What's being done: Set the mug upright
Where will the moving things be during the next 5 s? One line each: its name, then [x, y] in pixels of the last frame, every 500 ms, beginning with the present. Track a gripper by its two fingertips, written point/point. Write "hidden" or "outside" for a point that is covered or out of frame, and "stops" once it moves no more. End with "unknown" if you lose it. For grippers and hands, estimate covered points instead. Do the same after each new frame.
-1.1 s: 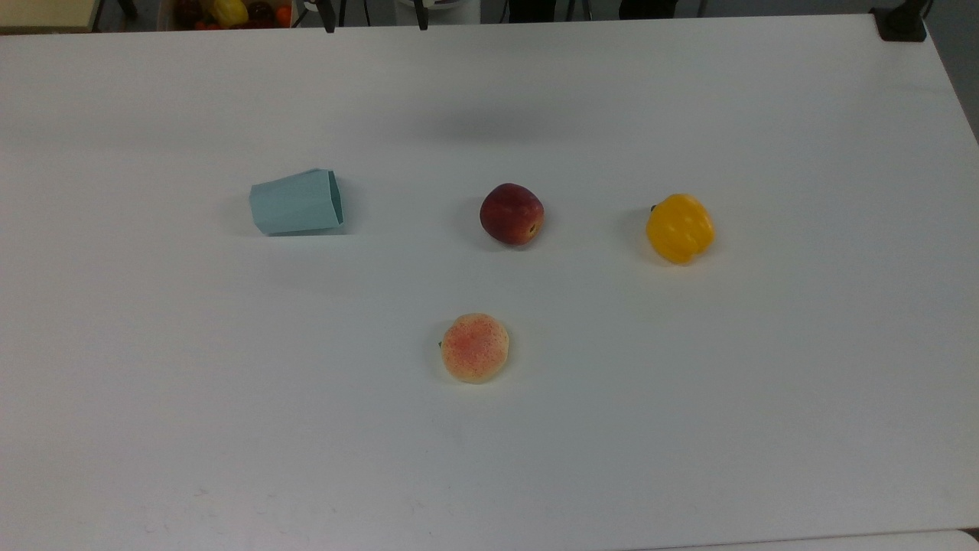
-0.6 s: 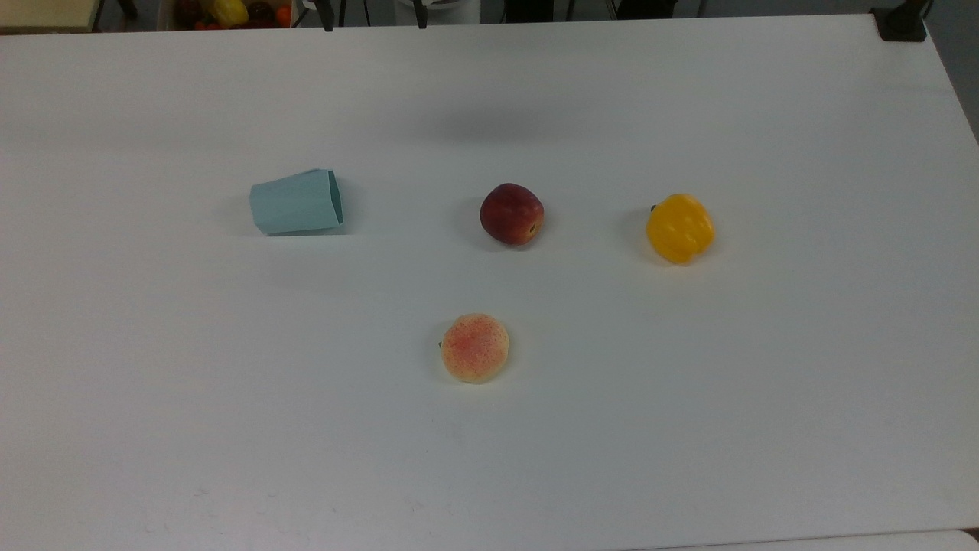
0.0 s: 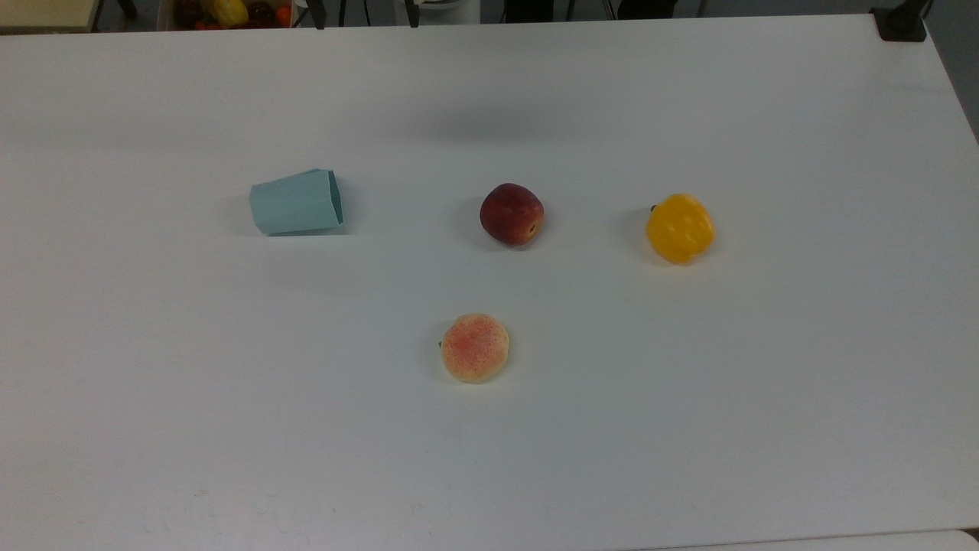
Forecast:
light blue hexagonal mug: [297, 204] [297, 204] [297, 204] [297, 204] [297, 204] [296, 203] [291, 201] [283, 198] [279, 195] [267, 188] [311, 195]
gripper: [324, 24]/[408, 21] [283, 14]/[372, 22] [287, 70]/[372, 78] [314, 146]/[387, 157] [304, 177]/[369, 191] [280, 192]/[337, 204] [279, 194]/[287, 196] [281, 194]/[281, 194] [274, 190]/[276, 190] [250, 178]/[250, 178] [292, 186]/[292, 186]

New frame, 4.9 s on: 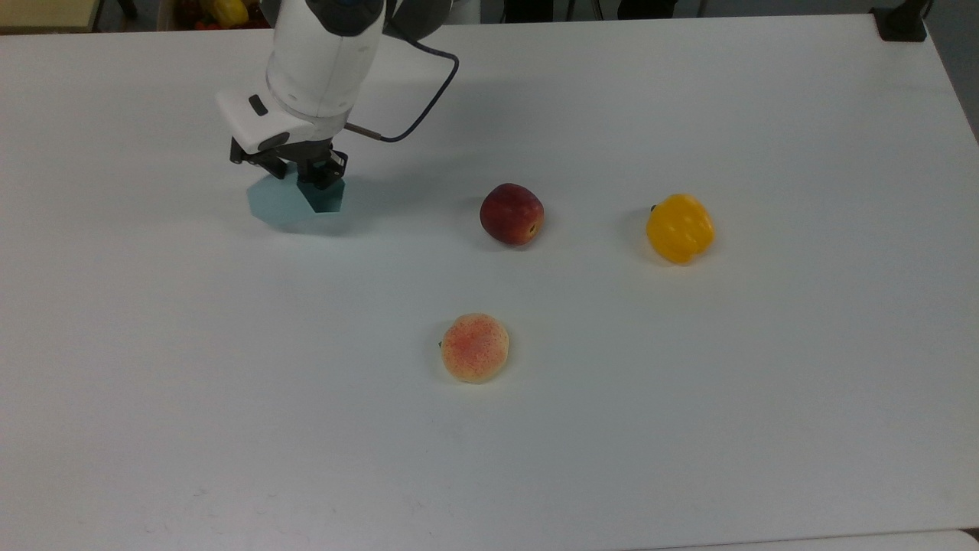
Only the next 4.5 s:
light blue hexagonal mug: [297, 194] [381, 197] [424, 171] [432, 157] [415, 169] [406, 173] stops
gripper: [283, 184]/[283, 184] [357, 193]/[357, 193] [421, 187]/[421, 187] [414, 159]/[414, 159] [391, 180]/[391, 180] [387, 189]/[395, 183] [360, 201]/[406, 163] [336, 109]/[402, 71] outside outside

